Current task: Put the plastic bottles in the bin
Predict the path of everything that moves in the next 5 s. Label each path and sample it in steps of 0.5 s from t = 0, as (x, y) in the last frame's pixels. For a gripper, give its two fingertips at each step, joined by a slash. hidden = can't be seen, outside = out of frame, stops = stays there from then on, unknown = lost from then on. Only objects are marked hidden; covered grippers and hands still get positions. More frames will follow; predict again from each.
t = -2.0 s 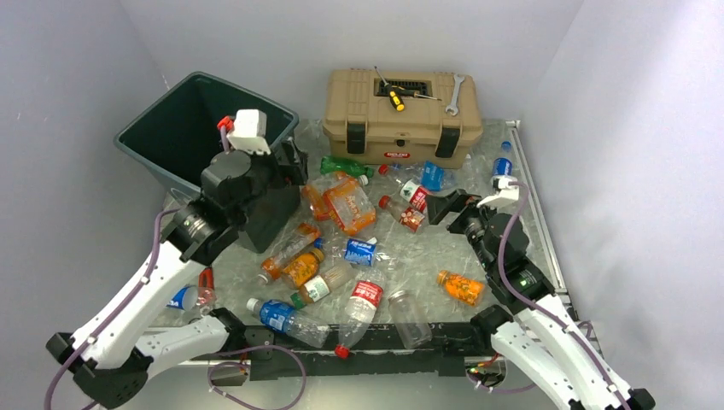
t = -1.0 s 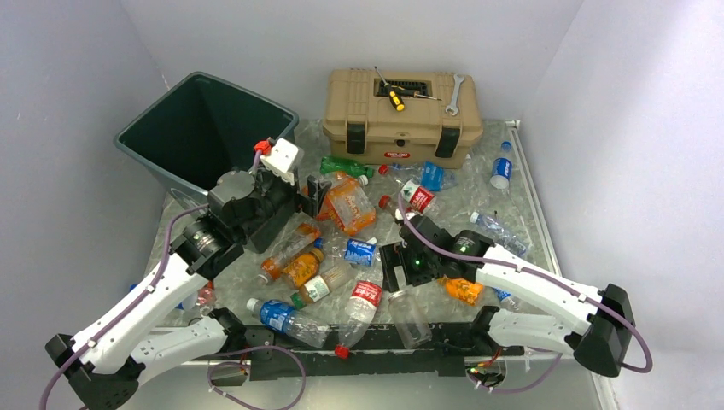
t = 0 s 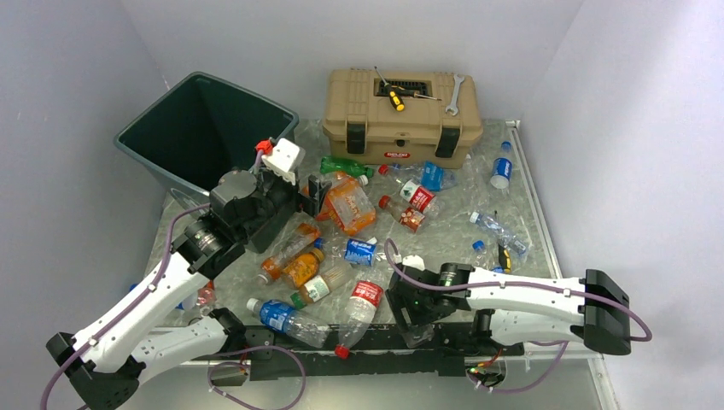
clear jar with silver lid: (409, 316) (406, 307) (367, 240) (391, 229) (377, 229) (371, 223) (366, 216) (356, 200) hidden (212, 118) (223, 153)
robot's left gripper: (297, 162)/(330, 182) (298, 162)/(331, 182) (308, 168)/(336, 193) (366, 185)/(379, 209) (379, 207)/(391, 238) (384, 217)/(396, 245) (382, 217)/(393, 244) (357, 172)/(377, 200) (256, 68)/(296, 80) (183, 99)/(216, 91) (195, 133)/(228, 122)
robot's right gripper: (400, 329)/(427, 319) (395, 315)/(416, 307) (360, 258)/(380, 242) (377, 245)/(396, 225) (364, 252)/(382, 231) (364, 254)/(381, 232) (361, 254)/(380, 231) (367, 252)/(392, 222) (378, 254)/(407, 231) (370, 255)/(402, 238) (383, 245)/(418, 233)

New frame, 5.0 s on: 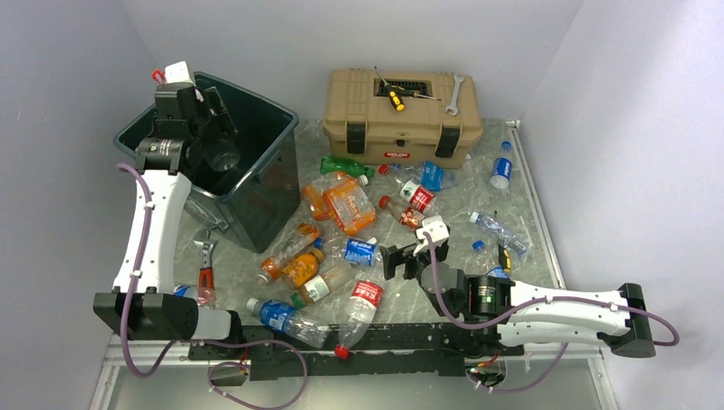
small bottle with wide red cap: (403, 213) (403, 213) (403, 213) (403, 213) (403, 213) hidden hidden (402, 217) (402, 215) (398, 222) (395, 226)
robot's left gripper: (197, 133)/(228, 122) (241, 90)/(283, 92) (328, 159)/(355, 186) (324, 181)/(348, 211) (326, 186)/(352, 215) (323, 182)/(350, 211) (324, 183)/(351, 213) (326, 184)/(353, 214) (327, 185)/(353, 214) (326, 186)/(353, 216) (368, 179)/(388, 208)
robot's right gripper: (381, 246)/(416, 233) (394, 237)/(430, 227) (398, 217)/(430, 218) (420, 222)/(451, 232) (402, 222)/(433, 224) (394, 216)/(422, 211) (393, 216)/(415, 212) (390, 221)/(411, 217) (394, 222)/(415, 219) (392, 234)/(407, 222) (390, 234)/(399, 220)

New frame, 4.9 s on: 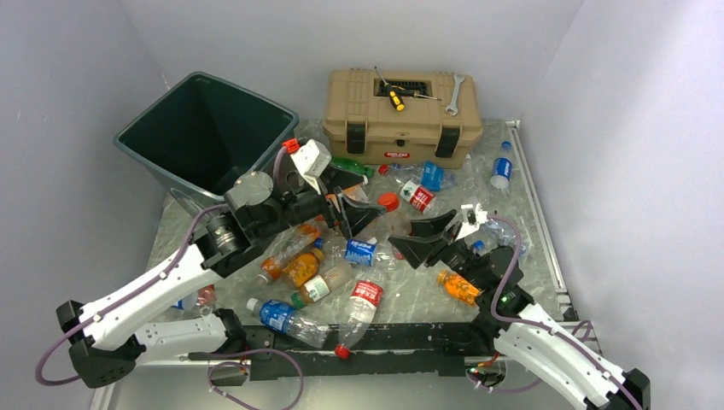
small bottle with wide red cap: (395, 227) (399, 223) (399, 224) (398, 225) (387, 217) (275, 118) (223, 110) (226, 136) (232, 171) (229, 179) (227, 181)
robot's left gripper: (364, 178)/(385, 207) (395, 191)/(410, 213) (403, 192)/(412, 209) (404, 198)/(410, 208) (394, 191)/(402, 202) (273, 82)/(295, 91) (197, 59)/(219, 60) (215, 111)/(232, 109) (209, 103)/(250, 101) (326, 151)/(350, 175) (329, 207)/(343, 237)
robot's right gripper: (390, 236)/(399, 222) (394, 230)/(399, 214) (393, 233)/(398, 217) (392, 235)/(397, 218) (391, 233)/(403, 213) (404, 234)/(425, 225) (400, 239)/(423, 233) (402, 244)/(426, 238) (400, 249)/(426, 246) (394, 241)/(422, 236) (373, 259)/(399, 246)

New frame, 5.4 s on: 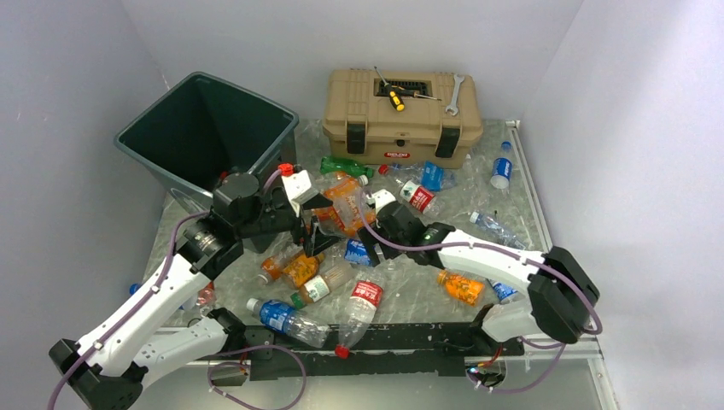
clear bottle with dark blue label and blue cap: (354, 250) (356, 250) (362, 243) (374, 219) (389, 201) (398, 194) (393, 192) (383, 194) (380, 193) (338, 159) (272, 135)
large orange-label bottle: (350, 205) (351, 204) (357, 198) (365, 194) stops
robot's left gripper: (333, 204)/(346, 236) (335, 206)/(347, 238) (337, 207)/(349, 238) (326, 193)/(346, 221) (327, 141)/(351, 161) (370, 145)/(382, 167) (381, 151)/(392, 177) (387, 156)/(395, 170) (387, 158)/(394, 169) (346, 110)/(358, 123) (218, 42)/(243, 49)
robot's right gripper: (368, 253)/(394, 238) (369, 264)/(390, 250) (374, 271)/(390, 261) (379, 251)/(396, 240) (385, 235)/(400, 222) (387, 226)/(399, 211) (374, 227)/(385, 213) (369, 230)/(380, 215) (365, 232)/(384, 209) (412, 229)/(434, 212) (419, 242)/(442, 230)

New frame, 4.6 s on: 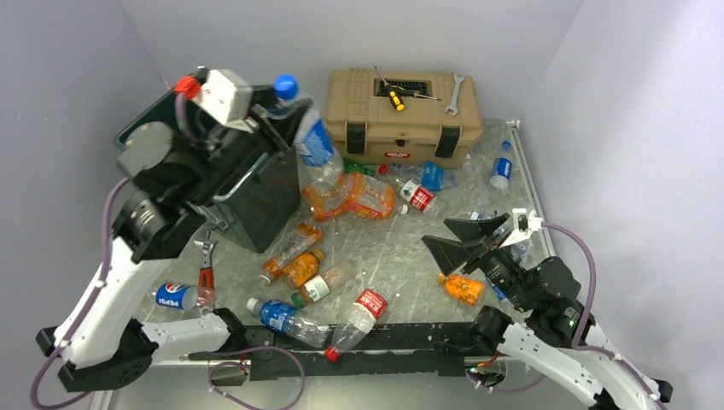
clear bottle with dark blue label and blue cap: (312, 138) (256, 133) (223, 136) (230, 159) hidden (234, 177) stops
robot's left gripper: (295, 85)/(312, 98) (208, 31)/(231, 37) (186, 89)/(203, 89) (171, 84)/(214, 81) (314, 105)/(350, 134) (340, 209)/(358, 241) (346, 215)/(365, 247) (333, 204)/(356, 233) (328, 200)/(353, 228) stops
robot's right gripper: (423, 234)/(444, 218) (416, 244)/(439, 231) (408, 252)/(430, 238) (409, 251)/(432, 238) (398, 246)/(427, 239) (402, 229)/(430, 233) (386, 240)/(409, 249) (388, 236)/(412, 247) (378, 213)/(390, 236) (379, 198)/(386, 220) (382, 188)/(393, 205)

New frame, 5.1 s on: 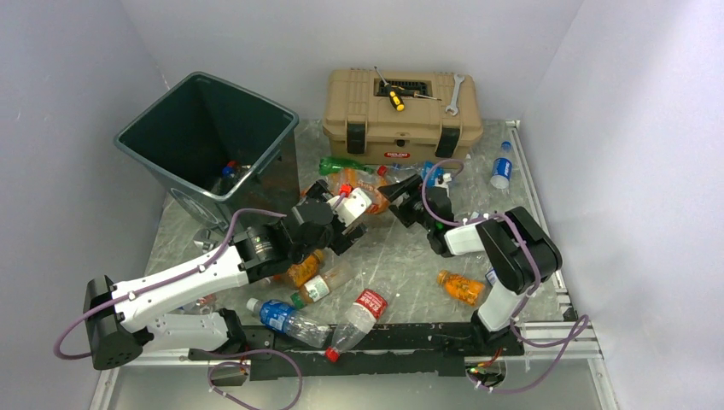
small water bottle with red and white label: (412, 191) (412, 191) (413, 191) (418, 191) (424, 191) (424, 191) (424, 192) (424, 193) (425, 194) (429, 197) (434, 202)
robot's right gripper: (379, 188)/(389, 205) (368, 197)/(379, 217) (359, 197)/(364, 222) (365, 188)/(364, 210) (380, 204)/(381, 213) (393, 188)/(405, 205) (382, 199)/(392, 221) (373, 194)/(375, 219) (364, 179)/(359, 201) (365, 187)/(362, 203) (376, 203)/(377, 218)

